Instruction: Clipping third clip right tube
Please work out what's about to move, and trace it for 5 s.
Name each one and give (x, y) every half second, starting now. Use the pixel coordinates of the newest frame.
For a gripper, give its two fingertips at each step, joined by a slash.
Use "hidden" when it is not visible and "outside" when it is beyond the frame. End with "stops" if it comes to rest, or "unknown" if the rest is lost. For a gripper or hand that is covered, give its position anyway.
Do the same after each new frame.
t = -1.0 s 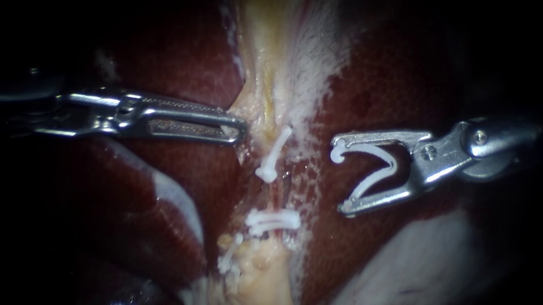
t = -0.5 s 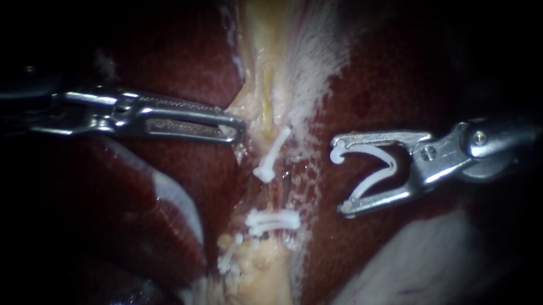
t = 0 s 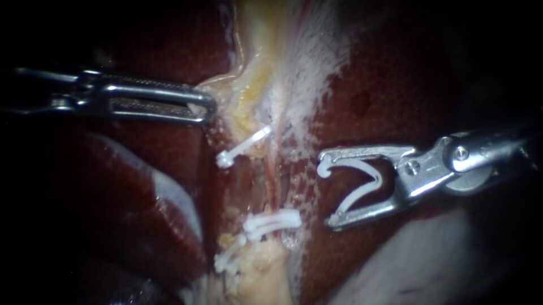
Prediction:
white surgical clip: (351, 184) (340, 178) (316, 186) (293, 187) (275, 187) (262, 191) (259, 195) (256, 193) (255, 197) (254, 199) (249, 202)
closed white surgical clip: (243, 147) (215, 140) (212, 140) stops
gallbladder tissue: (252, 73) (239, 71) stops
left gripper: (211, 101)/(215, 112) (181, 86)/(185, 99) (176, 86)/(180, 99) stops
right gripper: (320, 156)/(327, 224) (310, 151)/(316, 218) (287, 164)/(293, 225) (266, 166)/(270, 223) (249, 166)/(253, 222) (235, 173)/(240, 227) (232, 180)/(238, 230) (230, 180)/(234, 227) (227, 185)/(232, 230) (227, 187)/(231, 232) (221, 202)/(221, 218)

